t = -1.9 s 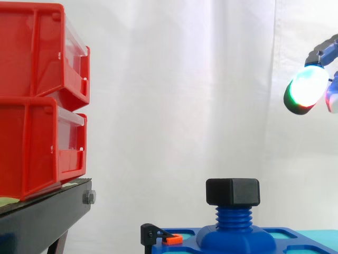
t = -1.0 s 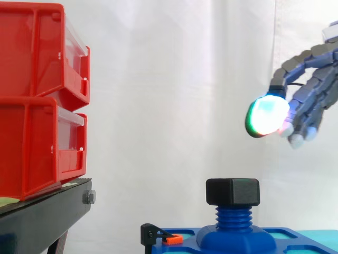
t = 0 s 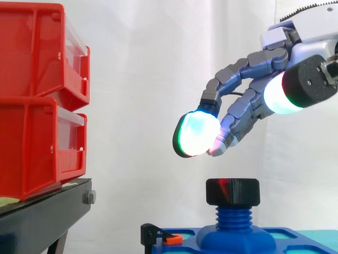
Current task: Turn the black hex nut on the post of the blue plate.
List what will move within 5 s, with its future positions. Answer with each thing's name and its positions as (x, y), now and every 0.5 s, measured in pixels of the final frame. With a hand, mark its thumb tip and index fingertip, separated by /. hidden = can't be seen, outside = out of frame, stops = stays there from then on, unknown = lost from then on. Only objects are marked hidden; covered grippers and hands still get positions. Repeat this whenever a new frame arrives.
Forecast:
five-fingered robot hand: (266, 100)/(188, 152) (253, 124)/(173, 176) (251, 132)/(173, 181) (253, 133)/(177, 182) (256, 135)/(183, 183) (259, 138)/(188, 184) (261, 141)/(193, 185) (274, 142)/(208, 185) (287, 144)/(224, 185) (298, 119)/(229, 161) (270, 112)/(200, 160)

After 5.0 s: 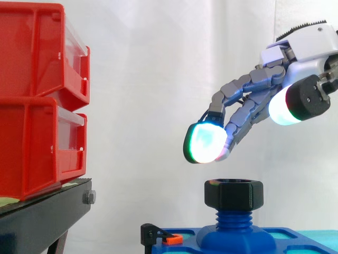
five-fingered robot hand: (270, 112)/(200, 160) (250, 144)/(177, 194) (255, 144)/(178, 195) (260, 146)/(182, 196) (264, 147)/(188, 195) (267, 148)/(191, 194) (272, 147)/(197, 193) (277, 145)/(205, 193) (286, 142)/(217, 191) (282, 114)/(215, 166) (274, 121)/(201, 170)

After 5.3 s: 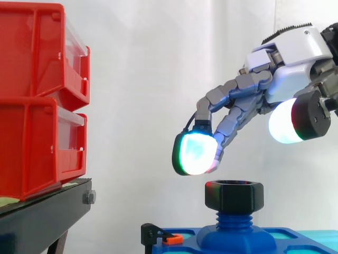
five-fingered robot hand: (270, 126)/(193, 173) (269, 142)/(187, 187) (269, 144)/(191, 188) (272, 148)/(196, 189) (277, 150)/(202, 191) (284, 150)/(209, 192) (293, 150)/(218, 192) (307, 149)/(232, 190) (318, 143)/(240, 184) (320, 127)/(240, 171) (308, 100)/(224, 152)

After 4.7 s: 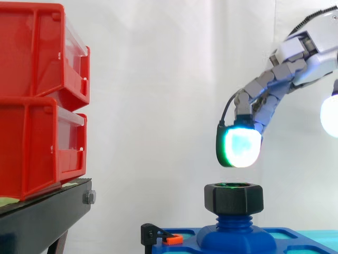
five-fingered robot hand: (321, 119)/(240, 165) (297, 84)/(210, 141) (289, 96)/(198, 154) (284, 123)/(195, 179) (286, 131)/(199, 185) (285, 138)/(202, 188) (284, 140)/(204, 187) (284, 141)/(205, 186) (284, 140)/(206, 188) (277, 143)/(201, 187) (270, 145)/(197, 187)

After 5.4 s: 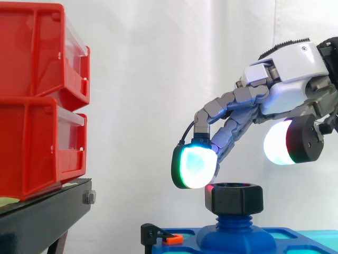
five-fingered robot hand: (265, 147)/(194, 186) (264, 151)/(193, 189) (264, 155)/(193, 191) (265, 156)/(194, 192) (269, 157)/(198, 192) (274, 154)/(206, 190) (281, 145)/(212, 183) (299, 145)/(227, 182) (322, 147)/(250, 189) (316, 94)/(245, 144) (261, 93)/(189, 149)

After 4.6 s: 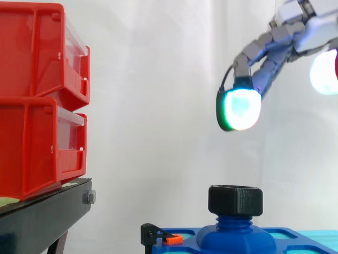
five-fingered robot hand: (311, 76)/(239, 128) (249, 97)/(176, 154) (261, 148)/(187, 202) (265, 154)/(192, 203) (269, 159)/(196, 201) (275, 160)/(203, 202) (269, 153)/(193, 200) (264, 147)/(182, 199) (262, 146)/(176, 201) (270, 161)/(186, 213) (270, 162)/(190, 211)

